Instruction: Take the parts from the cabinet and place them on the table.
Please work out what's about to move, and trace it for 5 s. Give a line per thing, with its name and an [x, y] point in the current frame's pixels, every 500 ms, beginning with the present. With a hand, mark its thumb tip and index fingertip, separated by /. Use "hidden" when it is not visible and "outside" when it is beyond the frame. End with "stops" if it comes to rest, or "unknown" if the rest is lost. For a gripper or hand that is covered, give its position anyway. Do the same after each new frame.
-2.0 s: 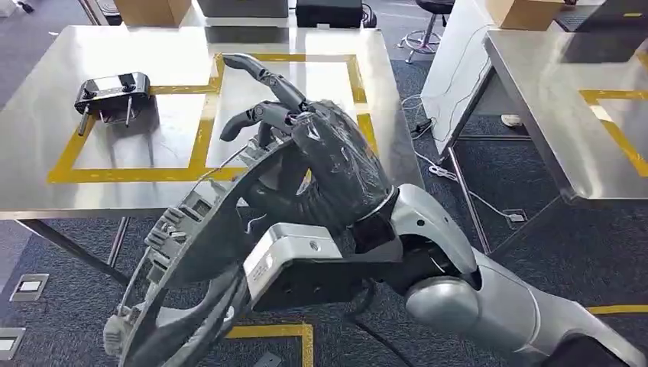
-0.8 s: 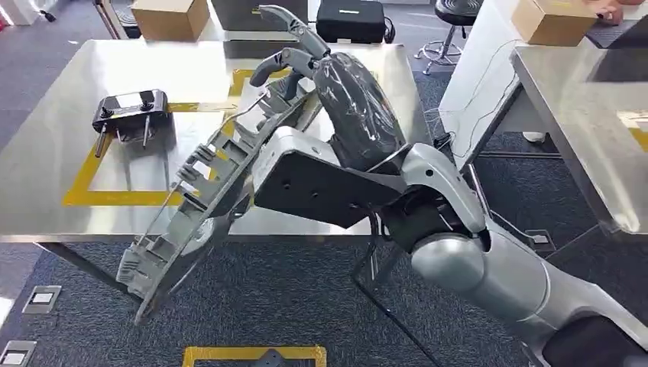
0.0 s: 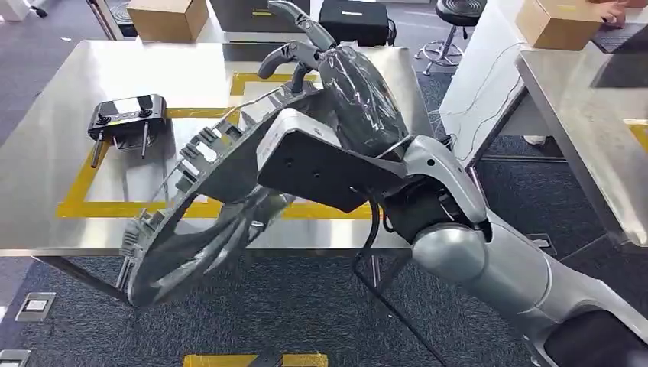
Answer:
silver hubcap: [232, 195] [275, 207] [243, 193] [283, 210] [259, 197] [251, 187] [242, 176] [271, 195] [275, 206] [301, 197] [315, 198]
five-fingered robot hand: [289, 126]/[268, 4] [291, 123]/[271, 5] [297, 118]/[280, 4] [301, 114]/[286, 4] [306, 109]/[291, 4] [310, 109]/[295, 5] [314, 109]/[299, 7] [312, 106]/[298, 2] [312, 109]/[301, 14] [312, 114]/[313, 35] [308, 115]/[319, 59]

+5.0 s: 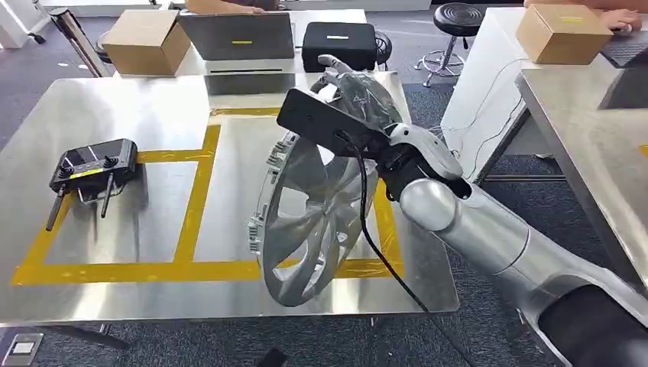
silver hubcap: [315, 198] [318, 193] [331, 238] [336, 248] [336, 248] [336, 248] [336, 248] [336, 248] [336, 248] [335, 240] [333, 225]
five-fingered robot hand: [308, 115]/[319, 59] [309, 112]/[329, 63] [304, 118]/[333, 88] [280, 112]/[308, 76] [278, 100]/[304, 49] [292, 81]/[313, 17] [285, 88]/[308, 18] [296, 93]/[315, 18] [377, 88]/[365, 9] [436, 93]/[407, 5] [479, 105]/[445, 2]

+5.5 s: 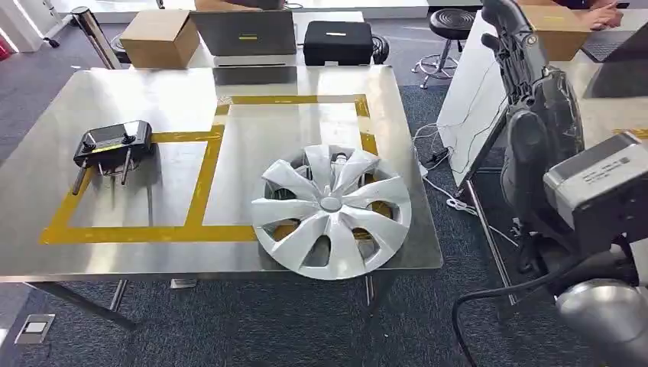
silver hubcap: [331, 211] [334, 182] [339, 154] [356, 132] [372, 110] [384, 89] [382, 73] [379, 57] [377, 43] [377, 33] [373, 26]
five-fingered robot hand: [521, 117]/[483, 0] [524, 122]/[487, 6] [528, 127]/[493, 12] [537, 131]/[501, 18] [547, 134]/[510, 25] [552, 137]/[515, 30] [543, 136]/[508, 32] [534, 135]/[500, 34] [520, 144]/[489, 52] [497, 169]/[470, 95] [444, 197]/[435, 151]

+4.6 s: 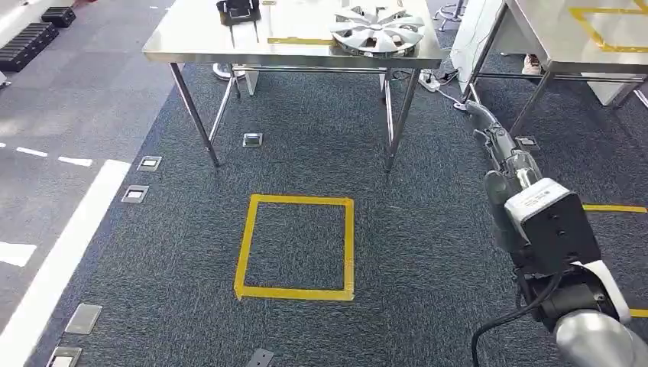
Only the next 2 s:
five-fingered robot hand: [493, 173]/[467, 103] [431, 203]/[427, 163] [433, 263]/[439, 222] [434, 324]/[451, 281] [435, 360]/[458, 316]

